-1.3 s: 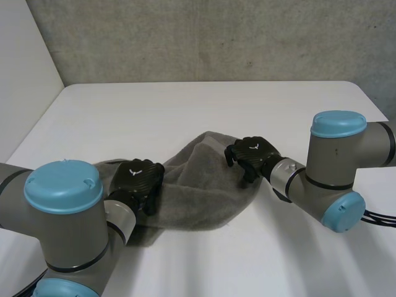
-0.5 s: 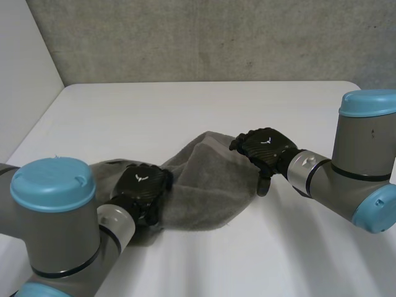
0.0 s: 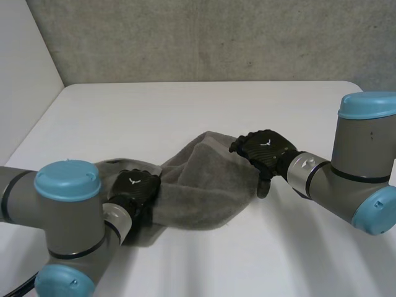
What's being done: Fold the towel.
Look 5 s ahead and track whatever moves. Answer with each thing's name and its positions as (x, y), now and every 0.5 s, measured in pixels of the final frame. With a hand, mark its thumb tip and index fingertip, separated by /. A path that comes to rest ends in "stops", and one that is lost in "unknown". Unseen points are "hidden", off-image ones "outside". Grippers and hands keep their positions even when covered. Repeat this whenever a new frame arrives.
gray towel: (179, 187) (172, 182) (165, 178) (160, 174) (186, 141) (219, 161) (213, 168) (201, 168) (201, 168) (223, 152) (212, 156)
left hand: (145, 220)/(156, 196) (130, 203)/(139, 182) (115, 187)/(122, 169) (103, 173)/(110, 157) (118, 127)/(123, 108) (141, 142)/(147, 124) (137, 151)/(143, 113) (134, 160)/(145, 104) (148, 203)/(165, 185) (118, 126)/(124, 105) (105, 123)/(105, 103)
right hand: (261, 196)/(231, 150) (256, 189)/(231, 152) (251, 183)/(232, 153) (243, 174)/(230, 155) (277, 89)/(263, 72) (294, 103)/(275, 87) (279, 126)/(261, 110) (264, 142)/(247, 125) (264, 145)/(248, 129) (303, 96)/(286, 78) (306, 103)/(289, 87)

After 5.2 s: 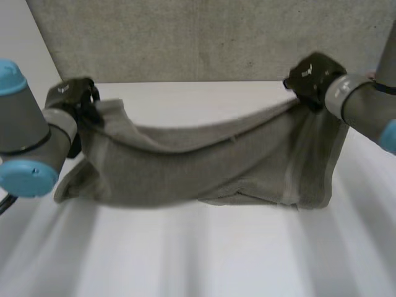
gray towel: (207, 158) (201, 158) (195, 158) (189, 158) (189, 157) (190, 155) (191, 151) (201, 130) (204, 162) (197, 162) (193, 129)
left hand: (100, 123)/(97, 103) (99, 145)/(107, 119) (98, 167)/(116, 134) (97, 189)/(126, 150) (109, 180)/(130, 152) (86, 173)/(100, 147) (75, 164)/(87, 140) (46, 121)/(53, 98) (64, 144)/(74, 123) (80, 141)/(88, 123) (79, 127)/(86, 113)
right hand: (308, 105)/(290, 90) (298, 132)/(279, 116) (289, 158)/(268, 141) (280, 184)/(257, 166) (284, 182)/(265, 165) (294, 191)/(277, 173) (309, 182)/(297, 164) (361, 104)/(345, 85) (350, 140)/(330, 124) (329, 155)/(310, 140) (320, 140)/(302, 123)

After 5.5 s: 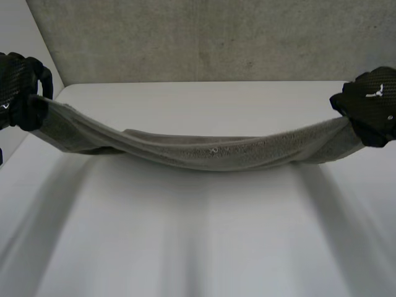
gray towel: (198, 147) (197, 120) (198, 82) (202, 128) (205, 156) (209, 156) (209, 157) (209, 159) (211, 160) (220, 161) (233, 162)
left hand: (38, 118)/(48, 98) (55, 74)/(62, 54) (64, 22)/(71, 4) (55, 97)/(66, 81) (62, 142)/(74, 127) (94, 142)/(102, 125) (105, 154)/(113, 123) (111, 168)/(119, 121) (115, 179)/(124, 119) (113, 178)/(123, 118) (111, 175)/(120, 114)
right hand: (363, 134)/(343, 115) (346, 81)/(330, 60) (337, 33)/(325, 7) (353, 107)/(337, 87) (350, 147)/(333, 131) (319, 137)/(306, 122) (315, 150)/(303, 131) (318, 168)/(306, 146) (324, 180)/(311, 157) (338, 173)/(328, 153) (354, 158)/(345, 142)

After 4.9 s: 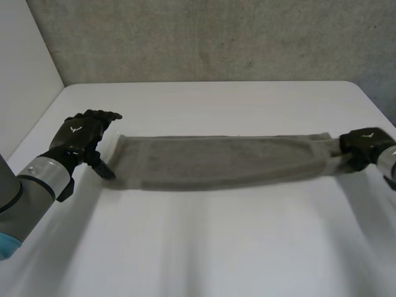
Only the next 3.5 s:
gray towel: (228, 161) (246, 166) (212, 166) (209, 167) (198, 168) (192, 169) stops
left hand: (112, 177)/(121, 117) (104, 165)/(111, 101) (110, 165)/(118, 101) (128, 165)/(139, 100) (122, 157)/(128, 90) (128, 153)/(133, 86) (149, 155)/(154, 89) (167, 157)/(173, 93)
right hand: (350, 166)/(342, 150) (316, 135)/(301, 117) (199, 179)/(177, 153) (251, 176)/(226, 143) (189, 188)/(171, 170) (174, 183)/(159, 163) (209, 158)/(194, 119) (241, 134)/(226, 78)

